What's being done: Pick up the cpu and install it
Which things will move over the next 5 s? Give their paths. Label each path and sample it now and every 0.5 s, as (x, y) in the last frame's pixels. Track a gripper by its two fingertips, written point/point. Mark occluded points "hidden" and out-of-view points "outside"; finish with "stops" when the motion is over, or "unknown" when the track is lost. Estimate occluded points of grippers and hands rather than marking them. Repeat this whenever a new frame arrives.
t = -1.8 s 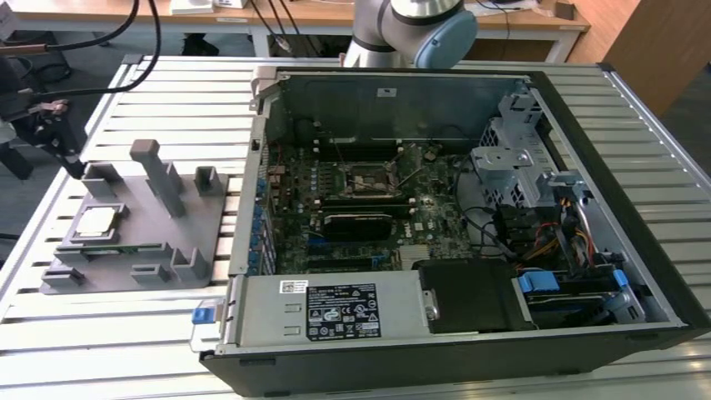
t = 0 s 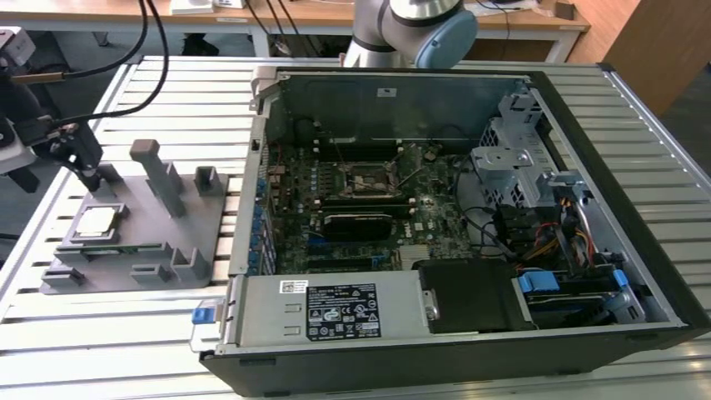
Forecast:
gripper: (100, 204)/(46, 208) (102, 208)/(50, 211) (105, 212)/(53, 215) (108, 215)/(57, 218) (111, 218)/(60, 221) (112, 219)/(62, 223) (114, 222)/(65, 226) (117, 225)/(68, 230) (119, 227)/(70, 232) stops

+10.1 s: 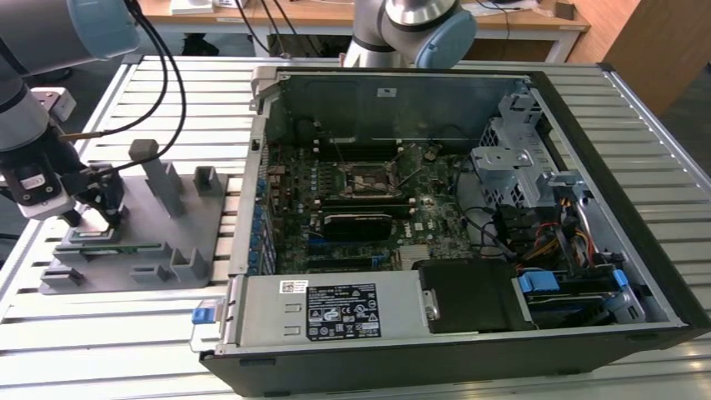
silver square cpu: (96, 222) (95, 222) (94, 222) (94, 222) (94, 222) (94, 222) (92, 220) (89, 217) (86, 214) (84, 212) (81, 209)
gripper: (119, 237)/(84, 238) (118, 237)/(87, 238) (118, 237)/(87, 238) (118, 237)/(86, 238) (120, 236)/(84, 238) (117, 237)/(86, 238) (116, 235)/(85, 237) (114, 233)/(83, 235) (112, 231)/(81, 232) (110, 229)/(79, 230) (107, 226)/(76, 227)

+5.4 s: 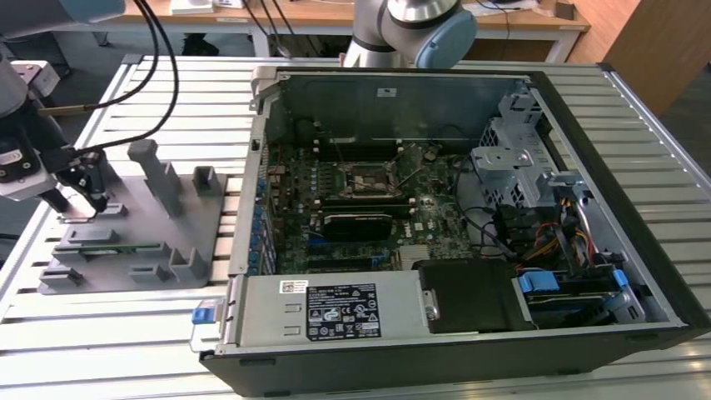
silver square cpu: (79, 207) (75, 203) (72, 200) (70, 197) (68, 194) (66, 192) (65, 190) (63, 189) stops
gripper: (106, 224)/(73, 225) (103, 221)/(70, 222) (101, 218)/(68, 220) (98, 215)/(65, 217) (96, 213)/(63, 214) (94, 211)/(61, 212) (93, 209)/(59, 211) (92, 208)/(58, 210) stops

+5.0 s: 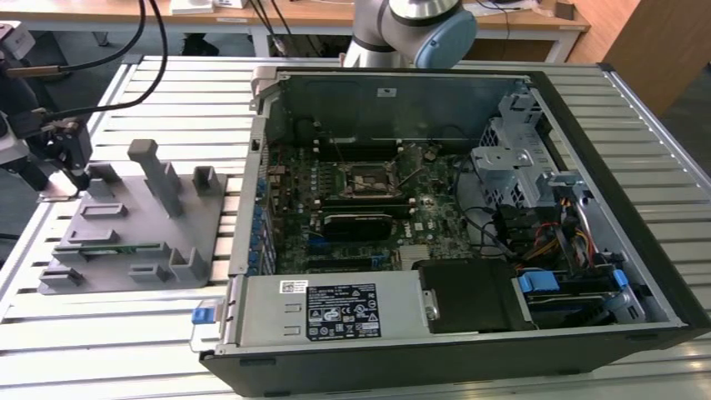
silver square cpu: (60, 186) (58, 183) (56, 181) (53, 179) (51, 176) (48, 174) (46, 171) (43, 169) (41, 166) (39, 163) (37, 161)
gripper: (89, 204)/(55, 206) (88, 202)/(53, 204) (86, 200)/(51, 201) (84, 197)/(49, 199) (82, 195)/(47, 196) (81, 193)/(45, 194) (79, 190)/(43, 191) (77, 187)/(41, 189) (75, 185)/(39, 186) (73, 182)/(37, 184) (72, 179)/(35, 181)

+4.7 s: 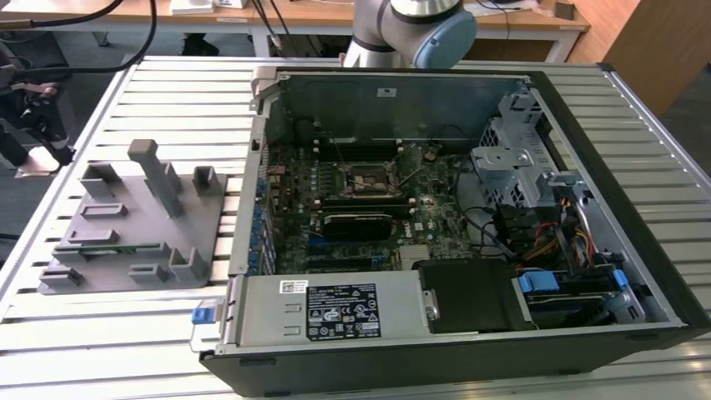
silver square cpu: (38, 162) (36, 160) (34, 157) (32, 154) (30, 151) (27, 148) (25, 144) (22, 140) (20, 137) (18, 133) (16, 129)
gripper: (73, 181)/(36, 183) (71, 178)/(34, 180) (69, 176)/(32, 177) (67, 173)/(30, 174) (66, 170)/(28, 172) (64, 167)/(26, 169) (62, 164)/(23, 166) (60, 161)/(21, 163) (58, 158)/(19, 160) (56, 155)/(16, 156) (54, 151)/(14, 153)

